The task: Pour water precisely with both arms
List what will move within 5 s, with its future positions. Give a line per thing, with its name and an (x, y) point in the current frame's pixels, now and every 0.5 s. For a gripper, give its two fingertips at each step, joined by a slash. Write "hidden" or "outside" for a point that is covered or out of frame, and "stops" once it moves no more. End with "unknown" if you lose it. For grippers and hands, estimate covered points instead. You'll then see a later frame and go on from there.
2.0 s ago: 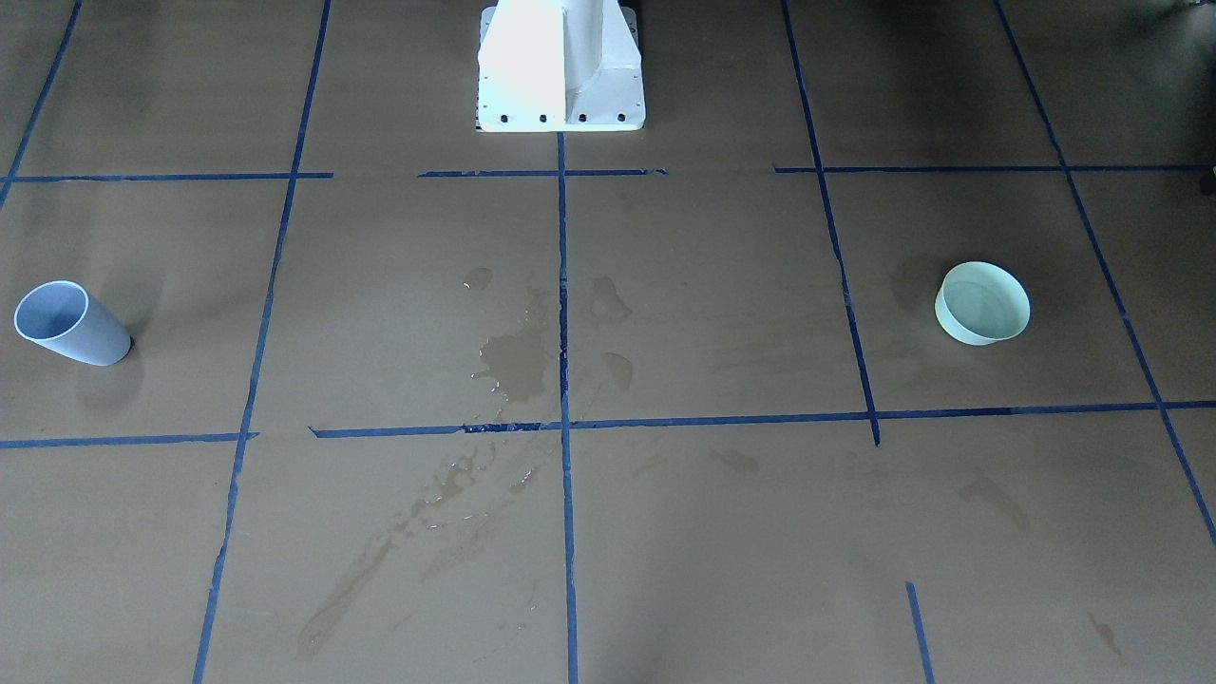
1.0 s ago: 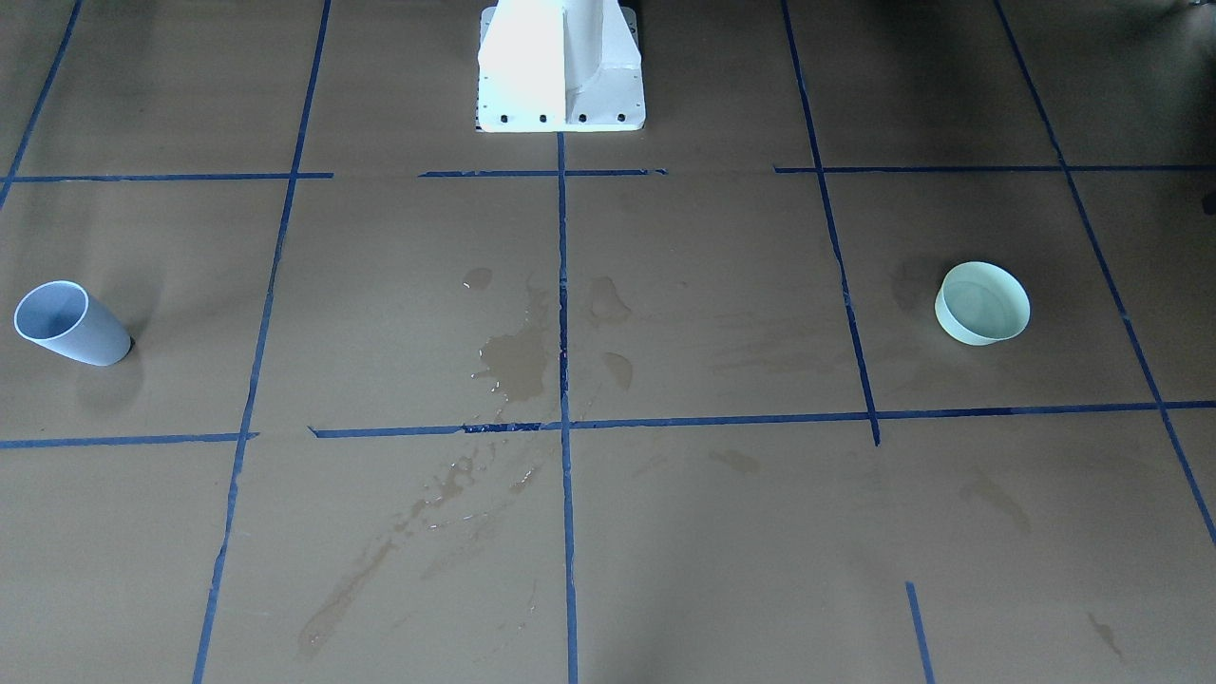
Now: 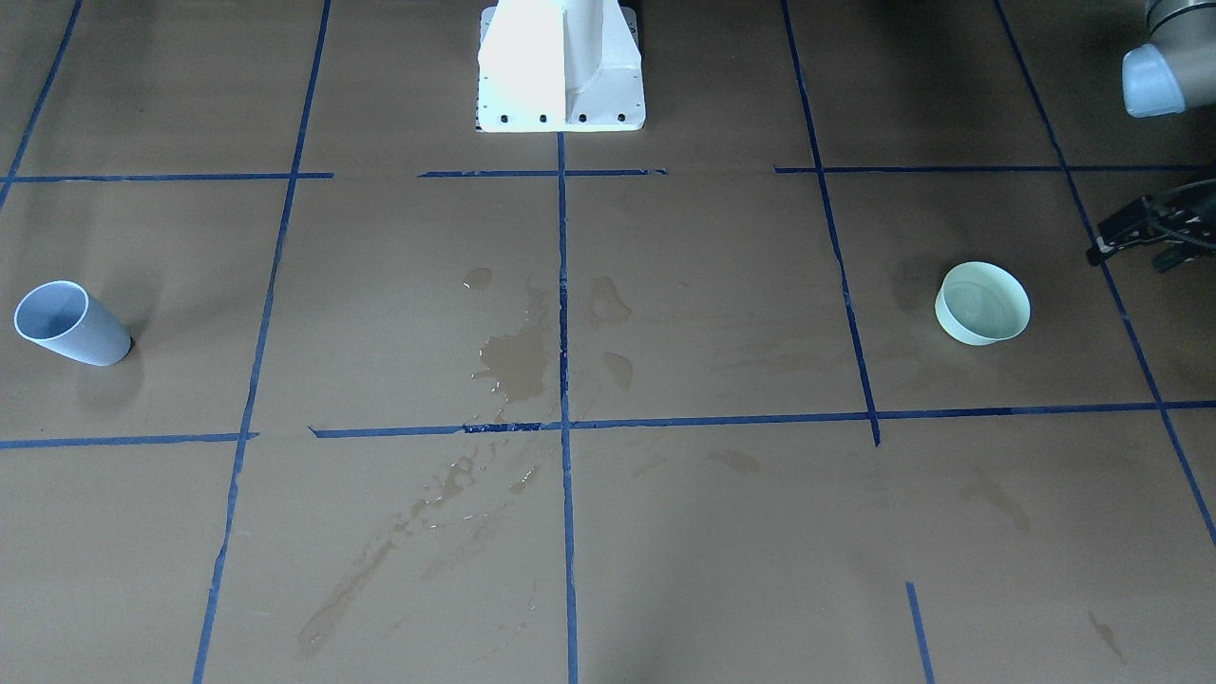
pale green bowl: (982, 304) (982, 304) (982, 304) (973, 303) (963, 302) (830, 299) (694, 296) (625, 302) (592, 314) (560, 326) (559, 327)
robot's left gripper: (1150, 269)/(1089, 263) (1072, 298)/(1019, 302) (1033, 300)/(984, 304) (1006, 305)/(997, 306) (988, 307)/(987, 307) (913, 304)/(911, 304) (730, 289)/(727, 289) (636, 319)/(633, 319) (607, 325)/(605, 325) (600, 327)/(594, 327) (621, 322)/(575, 325)

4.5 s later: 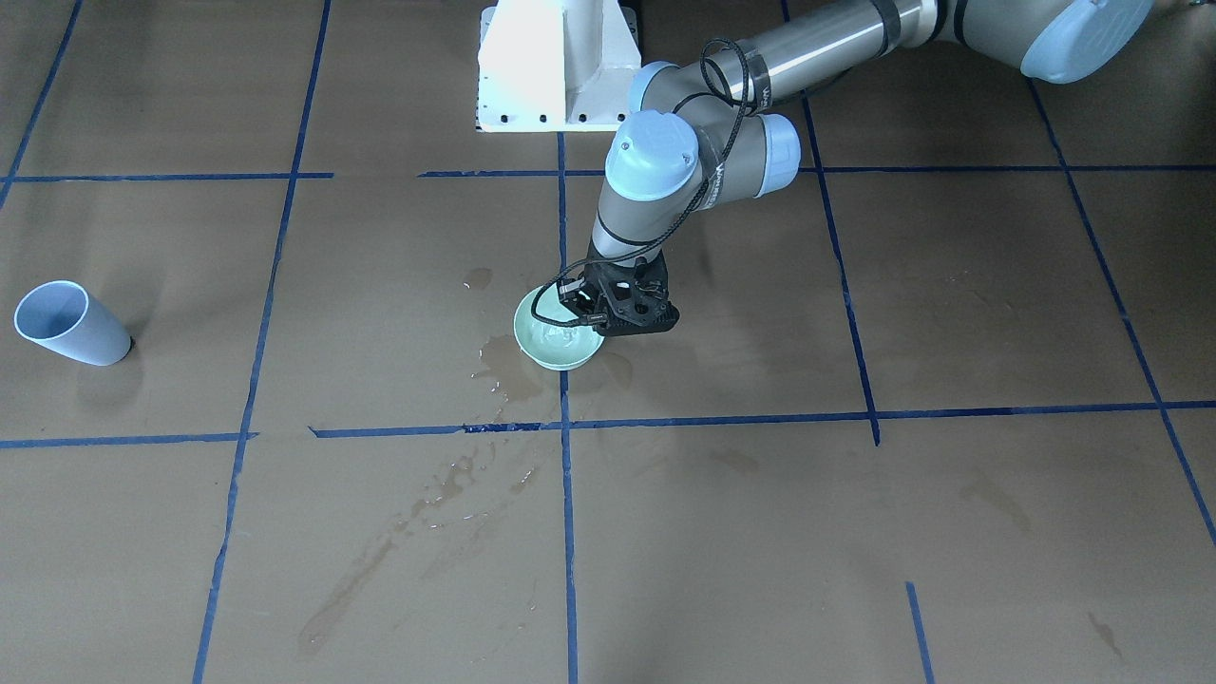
robot's left gripper: (600, 327)/(593, 327) (622, 322)/(575, 325) (688, 318)/(623, 321) (787, 312)/(721, 310) (800, 309)/(735, 306) stops
robot's right gripper: outside outside outside outside outside (86, 271)/(10, 282) (118, 262)/(44, 271) (113, 279)/(39, 286) (120, 301)/(49, 306) (127, 319)/(56, 323) (131, 327)/(59, 331)

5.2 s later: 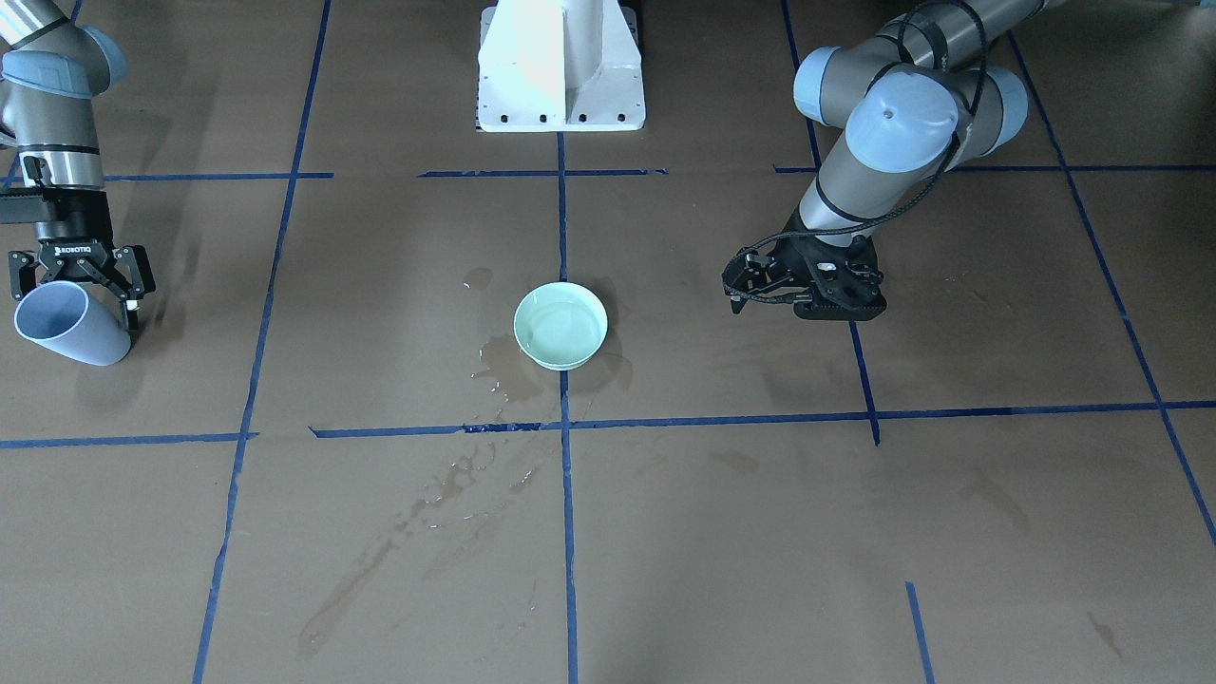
light blue cup: (72, 323) (72, 323) (73, 323) (73, 324) (74, 325) (80, 319) (156, 309) (234, 300) (305, 293) (360, 295) (414, 297)
robot's right gripper: (130, 329)/(58, 333) (121, 332)/(47, 335) (122, 335)/(49, 338) (124, 336)/(50, 339) (115, 340)/(50, 342) (124, 333)/(54, 338) (185, 334)/(111, 345) (271, 318)/(197, 336) (358, 302)/(286, 324) (416, 315)/(346, 329) (459, 302)/(399, 306)

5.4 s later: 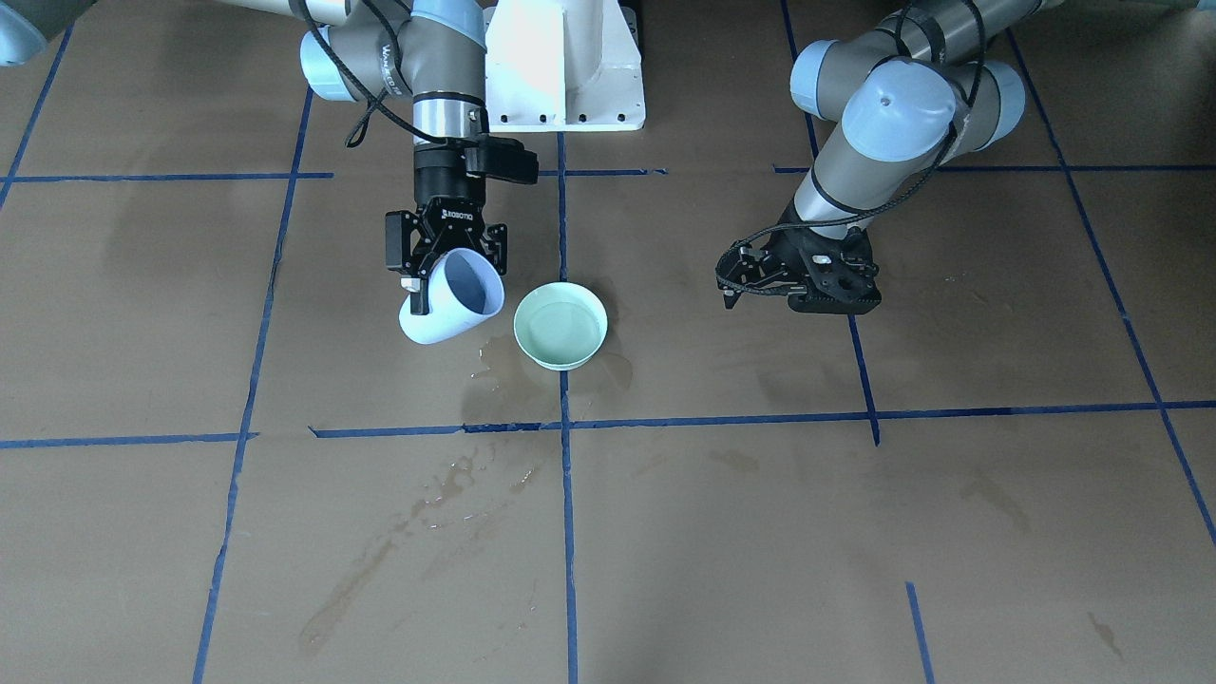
light blue cup: (452, 298) (459, 300) (465, 301) (469, 302) (468, 303) (467, 303) (468, 302) (469, 300) (469, 300) (471, 299) (479, 297)
robot's right gripper: (475, 312)/(422, 312) (487, 324)/(442, 322) (488, 320)/(453, 316) (484, 317)/(456, 310) (480, 318)/(457, 311) (480, 318)/(458, 311) (479, 318)/(459, 309) stops

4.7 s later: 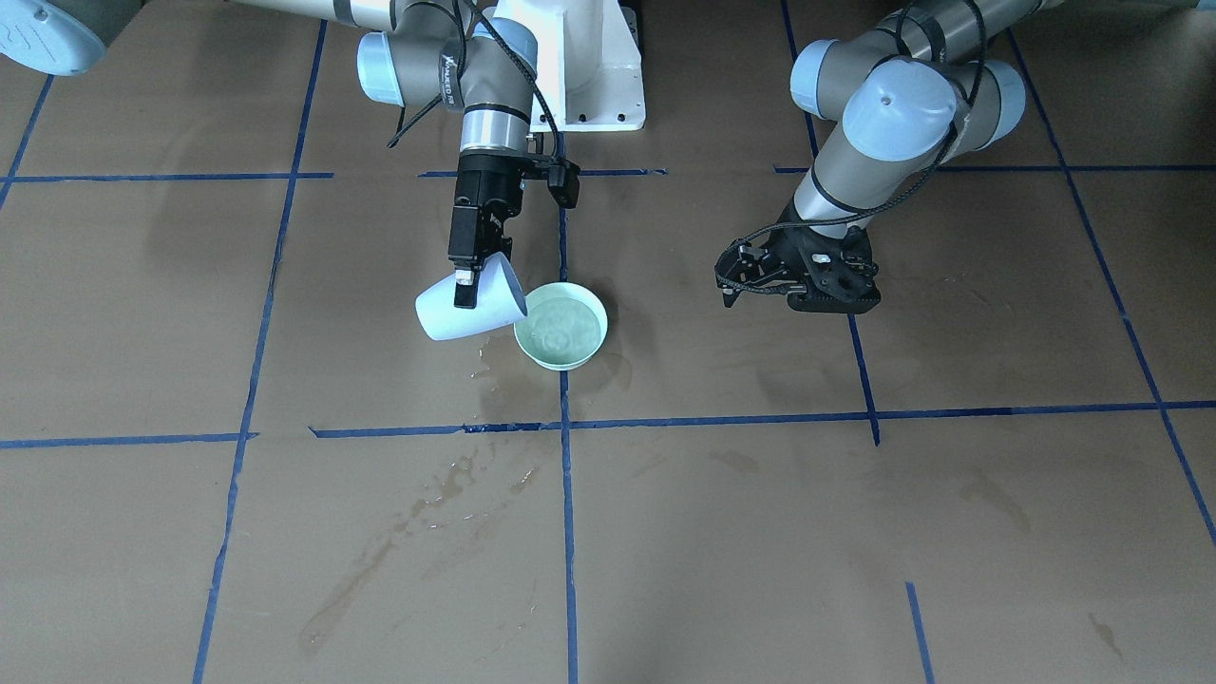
light blue cup: (471, 298) (484, 297) (491, 296) (463, 302) (366, 320) (272, 332) (179, 340) (87, 349) (55, 352) stops
robot's right gripper: (484, 315)/(464, 306) (496, 311)/(469, 303) (521, 313)/(472, 315) (512, 312)/(445, 324) (431, 337)/(355, 350) (297, 345)/(217, 358) (185, 331)/(110, 345) (124, 358)/(56, 371) (95, 364)/(27, 371) (102, 365)/(34, 371) (107, 365)/(40, 371)

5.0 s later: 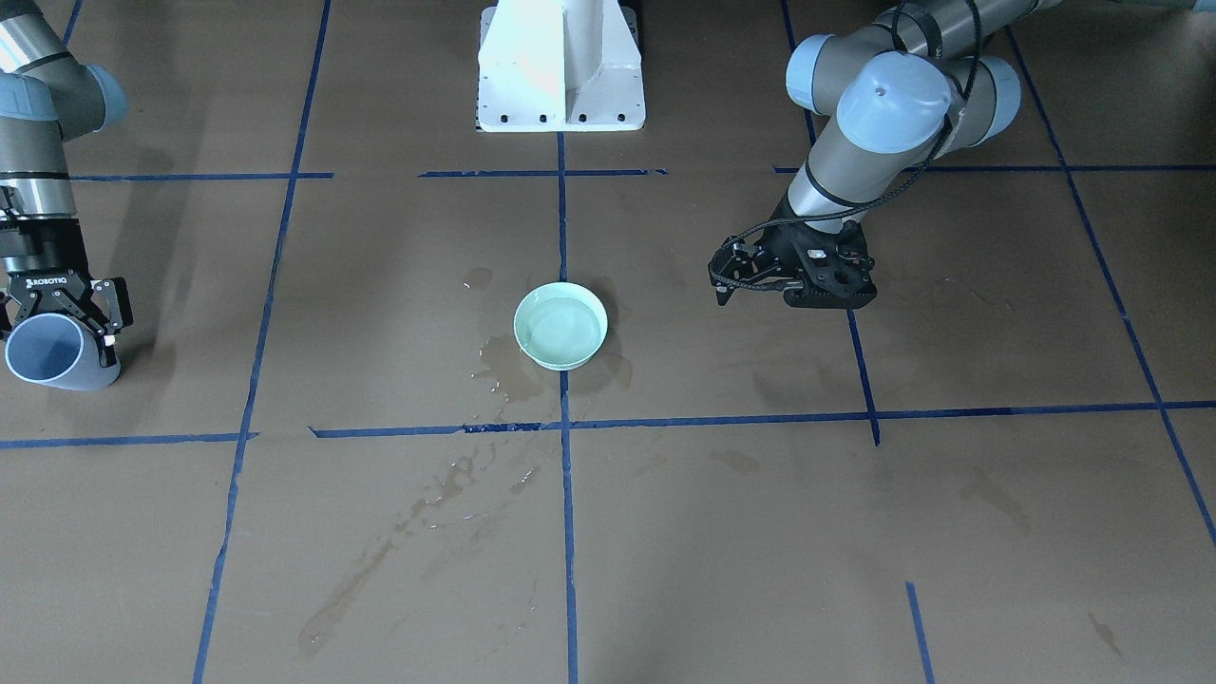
robot's left gripper: (785, 304)/(720, 302) (785, 304)/(720, 302) (785, 304)/(720, 302) (785, 304)/(720, 302) (784, 302)/(718, 300) (784, 302)/(718, 300) (783, 300)/(717, 298) (781, 300)/(714, 297) (778, 299)/(712, 296) (772, 296)/(707, 294) (759, 294)/(694, 292)
robot's right gripper: (107, 365)/(40, 371) (111, 361)/(42, 369) (114, 355)/(35, 365) (115, 345)/(38, 357) (112, 320)/(38, 335) (92, 283)/(20, 301) (66, 255)/outside outside outside outside outside

